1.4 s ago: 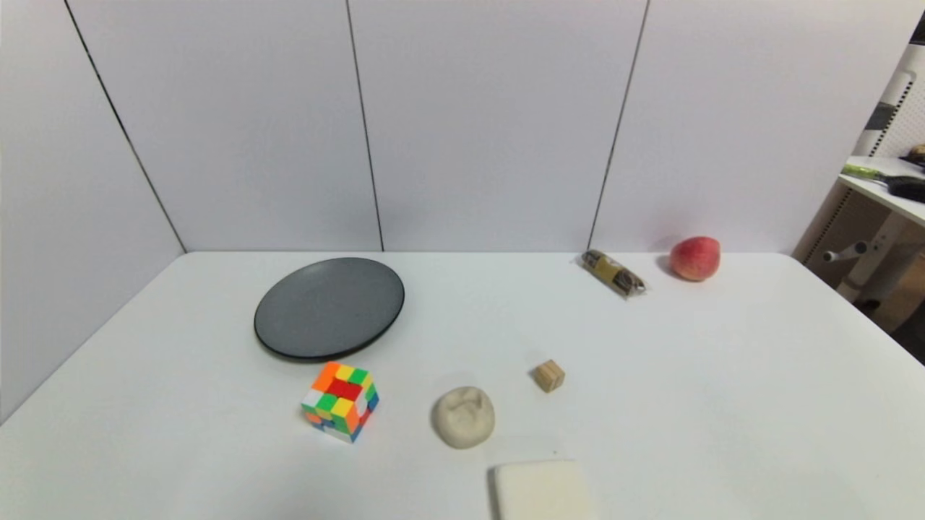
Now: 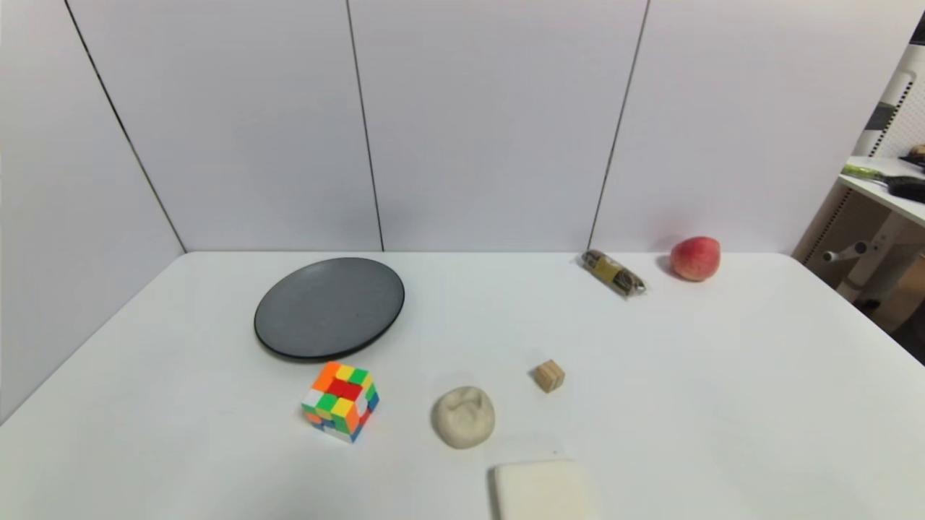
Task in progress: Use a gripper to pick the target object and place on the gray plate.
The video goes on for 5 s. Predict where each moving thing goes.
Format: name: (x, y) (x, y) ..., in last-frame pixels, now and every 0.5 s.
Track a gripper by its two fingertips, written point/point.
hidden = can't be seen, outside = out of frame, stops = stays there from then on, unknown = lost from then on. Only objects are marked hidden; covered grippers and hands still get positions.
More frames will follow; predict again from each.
small wooden cube: (549, 376) (549, 376) (549, 376) (549, 376) (549, 376) hidden hidden hidden hidden (530, 318) hidden
black robot gripper: outside (100, 370)/(0, 315) (325, 285)/(255, 210) (502, 301)/(438, 228) (588, 344)/(524, 280) (586, 386)/(526, 322) (582, 402)/(524, 343) (562, 388)/(534, 359) (556, 382)/(536, 363) (539, 330)/(520, 311) (387, 217)/(370, 201)

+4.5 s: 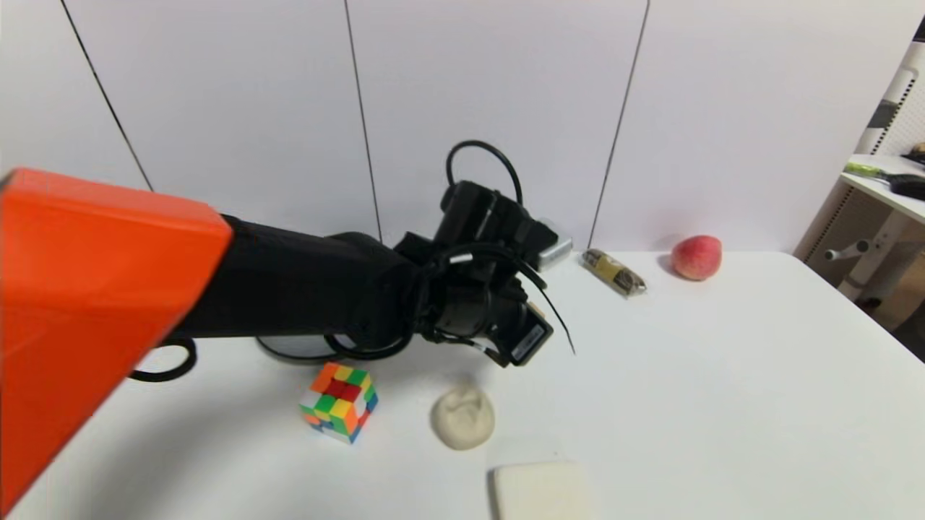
small wooden cube: (530, 318) hidden hidden hidden hidden hidden (332, 299) stops
black robot gripper: (538, 325)/(519, 306) (382, 218)/(364, 202) (295, 238)/(277, 224) (327, 281)/(312, 267) (308, 275)/(284, 263) (262, 245)/(225, 234) (216, 215)/(166, 206) outside outside outside outside

